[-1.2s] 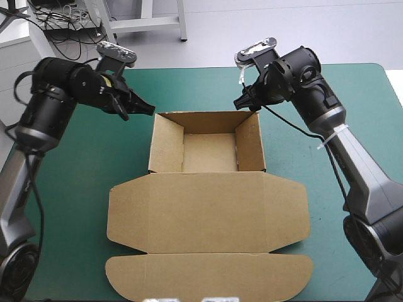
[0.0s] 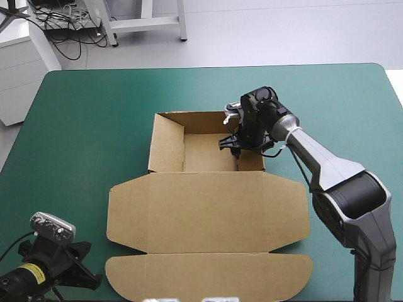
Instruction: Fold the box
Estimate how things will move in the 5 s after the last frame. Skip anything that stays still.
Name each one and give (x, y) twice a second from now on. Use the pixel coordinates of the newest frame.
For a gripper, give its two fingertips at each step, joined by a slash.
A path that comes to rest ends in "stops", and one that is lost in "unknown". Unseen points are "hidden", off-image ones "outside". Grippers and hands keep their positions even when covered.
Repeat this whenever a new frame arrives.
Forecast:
brown cardboard box: (208, 215) (204, 218) (240, 181) (322, 161) (349, 173) (351, 176) stops
left gripper: (90, 244)/(90, 244) (93, 253)/(93, 253) (84, 249)/(84, 249) (82, 248)/(82, 248) (82, 248)/(82, 248) (82, 248)/(82, 248) (82, 248)/(82, 248) (83, 248)/(83, 248) (84, 246)/(83, 245) (84, 239)/(81, 237) (84, 233)/(80, 232)
right gripper: (237, 159)/(259, 154) (246, 156)/(249, 156) (292, 137)/(295, 137) (388, 137)/(391, 138) (402, 148)/(402, 149) (401, 136)/(402, 139) (399, 122)/(402, 126) (385, 136)/(400, 138) (349, 214)/(389, 210) (347, 233)/(382, 231) (344, 246)/(378, 245)

